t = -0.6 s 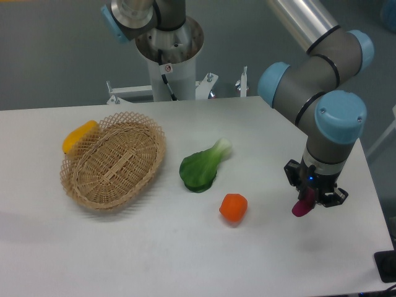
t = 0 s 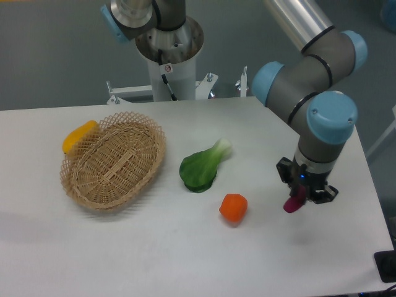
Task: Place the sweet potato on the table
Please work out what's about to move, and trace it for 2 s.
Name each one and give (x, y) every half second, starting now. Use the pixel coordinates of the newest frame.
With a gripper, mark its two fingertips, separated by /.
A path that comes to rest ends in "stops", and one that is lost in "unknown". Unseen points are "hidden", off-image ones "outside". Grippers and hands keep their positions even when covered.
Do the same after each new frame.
purple sweet potato: (296, 200) (281, 181) (269, 173) stops
gripper: (303, 200)/(300, 198) (281, 181)/(278, 179) (275, 172)/(270, 168) (278, 174)/(263, 159) (295, 183)/(269, 162)

